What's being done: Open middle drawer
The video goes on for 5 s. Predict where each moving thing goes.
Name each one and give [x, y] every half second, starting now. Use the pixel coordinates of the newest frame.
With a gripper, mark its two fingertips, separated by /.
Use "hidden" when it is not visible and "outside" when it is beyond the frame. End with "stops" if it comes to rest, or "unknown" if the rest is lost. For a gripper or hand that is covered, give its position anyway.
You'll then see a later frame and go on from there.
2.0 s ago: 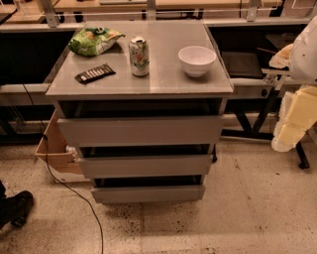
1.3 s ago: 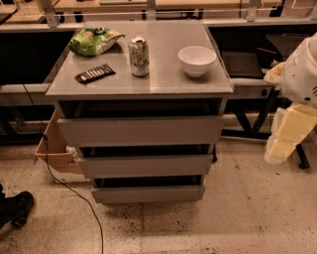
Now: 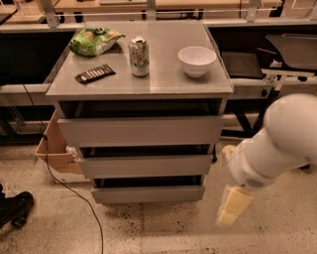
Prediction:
robot gripper: [225, 149]/[221, 223] [208, 161]/[202, 229] [191, 172]/[183, 236] [180, 179]/[169, 239] [181, 177]/[168, 234] [182, 170]/[166, 223] [182, 164]/[165, 212] [180, 157]/[163, 202] [177, 150]/[160, 192] [175, 146]/[158, 184] [173, 148]/[157, 181]

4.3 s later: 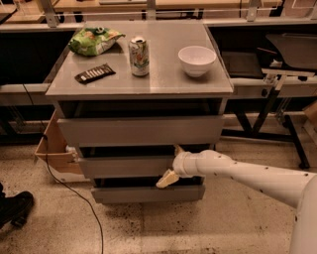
gray drawer: [145, 162] [145, 162] [145, 162] [145, 163] [145, 165] [145, 168] [145, 170] stops
robot gripper: [176, 145]/[158, 186] [174, 147]/[157, 182] [172, 149]/[156, 179] [169, 152]/[155, 178] [165, 157]/[155, 181] [168, 158]/[155, 195] [173, 165]/[157, 212] [174, 173]/[161, 221] [173, 172]/[161, 217] [171, 165]/[160, 207] [169, 158]/[158, 196]

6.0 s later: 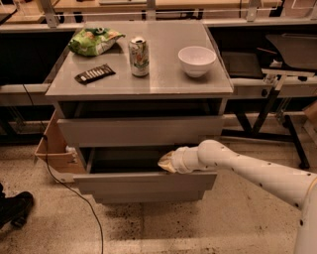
gray drawer: [145, 172] [145, 172] [145, 172] [145, 175] [145, 178] [145, 180] [145, 183] [145, 187] [145, 190] [145, 194] [145, 198]
robot gripper: [160, 161]/[159, 164] [159, 162]/[158, 166] [158, 165]/[157, 168] [158, 169]/[157, 172] [158, 176]/[158, 179] [158, 179]/[158, 182] [160, 182]/[160, 185] [162, 190]/[161, 193] [162, 200]/[162, 203] [163, 208]/[164, 211] [165, 221]/[167, 225]

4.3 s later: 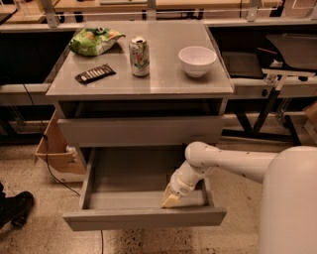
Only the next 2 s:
gray drawer: [145, 192] [145, 197] stops
robot gripper: [162, 203]/[162, 207] [165, 216]/[166, 220] [170, 215]/[172, 219] [177, 207]/[179, 211] [184, 199]/[185, 203]

